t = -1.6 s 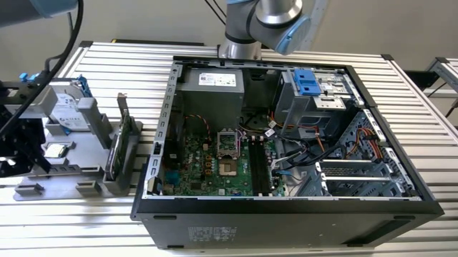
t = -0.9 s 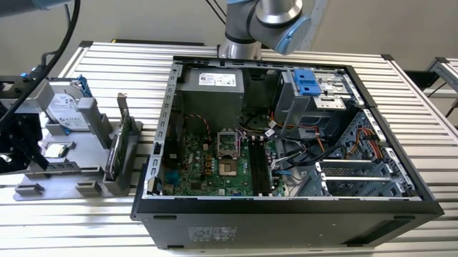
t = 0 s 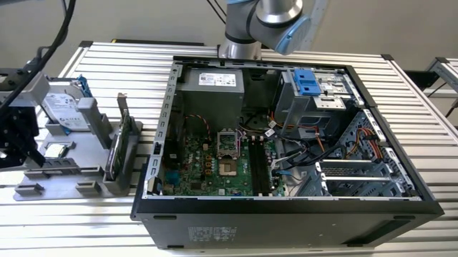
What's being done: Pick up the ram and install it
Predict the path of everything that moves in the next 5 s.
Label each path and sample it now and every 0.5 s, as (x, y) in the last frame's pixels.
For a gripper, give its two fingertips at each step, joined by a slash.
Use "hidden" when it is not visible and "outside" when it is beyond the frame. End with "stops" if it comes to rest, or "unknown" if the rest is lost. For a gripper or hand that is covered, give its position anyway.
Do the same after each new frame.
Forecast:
RAM stick: (37, 163) (35, 162) (34, 160) (32, 158) (29, 156) (26, 153) (23, 150) (20, 147) (17, 145) (14, 142) (11, 140)
gripper: (36, 165)/(36, 165) (34, 163)/(34, 163) (32, 161)/(32, 161) (30, 159)/(30, 159) (27, 157)/(27, 157) (24, 153)/(24, 153) (21, 151)/(21, 151) (18, 148)/(18, 148) (15, 145)/(15, 145) (12, 142)/(12, 142) (10, 140)/(10, 140)

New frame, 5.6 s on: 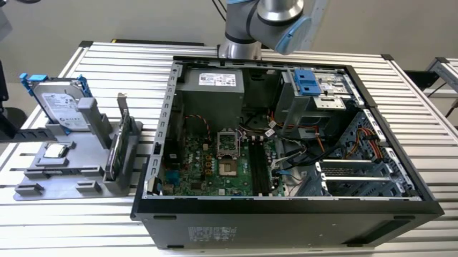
RAM stick: (7, 136) (4, 133) (2, 130) (0, 128) (0, 125) stops
gripper: (6, 136)/(6, 136) (3, 133)/(3, 133) (1, 131)/(1, 131) outside outside outside outside outside (0, 125)/(0, 125) stops

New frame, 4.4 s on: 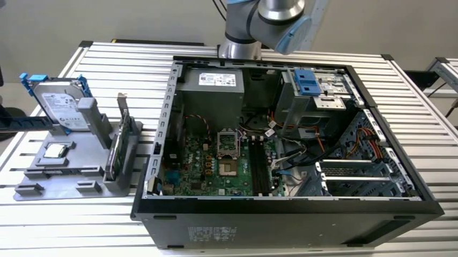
RAM stick: (1, 124) (2, 124) (3, 124) (4, 124) (7, 124) (11, 124) (15, 124) (19, 124) (23, 124) (27, 124) (31, 124)
gripper: (2, 125)/(2, 125) (2, 125)/(2, 125) (2, 125)/(2, 125) (4, 125)/(4, 125) (10, 125)/(10, 125) (18, 125)/(18, 125) (24, 125)/(24, 125) (24, 125)/(24, 125) (24, 124)/(24, 124) (27, 124)/(27, 124) (34, 124)/(34, 124)

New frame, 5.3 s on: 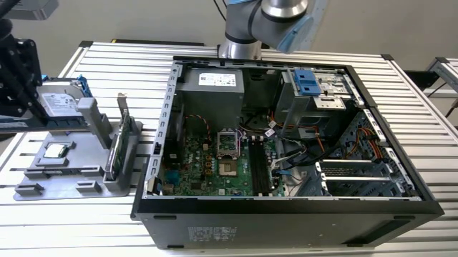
RAM stick: (34, 124) (40, 124) (47, 124) (54, 124) (60, 124) (68, 124) (76, 125) (84, 125) (92, 125) (100, 125) (107, 125)
gripper: (39, 124)/(39, 124) (45, 124)/(45, 124) (53, 124)/(53, 124) (61, 124)/(61, 124) (68, 124)/(68, 124) (75, 124)/(75, 124) (83, 124)/(83, 124) (91, 124)/(91, 124) (99, 124)/(99, 124) (108, 124)/(108, 124) (116, 124)/(116, 124)

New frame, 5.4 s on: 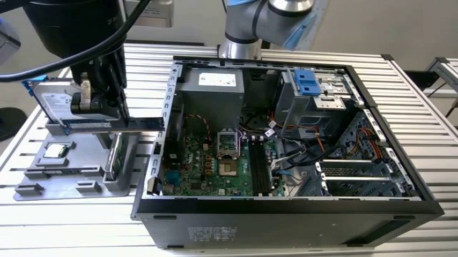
RAM stick: (113, 125) (119, 125) (124, 125) (130, 125) (136, 125) (143, 125) (151, 125) (158, 125) (166, 125) (173, 125) (180, 125)
gripper: (121, 124)/(121, 124) (126, 125)/(126, 125) (132, 125)/(132, 125) (138, 125)/(138, 125) (145, 125)/(145, 125) (152, 125)/(152, 125) (159, 125)/(159, 125) (167, 125)/(167, 125) (174, 125)/(174, 125) (181, 125)/(181, 125) (188, 125)/(188, 125)

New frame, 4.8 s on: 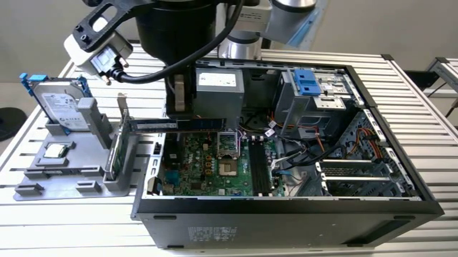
RAM stick: (177, 125) (184, 125) (191, 125) (198, 126) (204, 126) (210, 126) (217, 126) (223, 126) (234, 126) (245, 126) (254, 126)
gripper: (185, 125)/(185, 125) (192, 125)/(192, 125) (199, 125)/(199, 125) (206, 125)/(206, 125) (211, 125)/(211, 125) (216, 125)/(216, 125) (223, 125)/(223, 125) (231, 125)/(231, 125) (244, 125)/(244, 125) (252, 125)/(252, 125) (260, 125)/(260, 125)

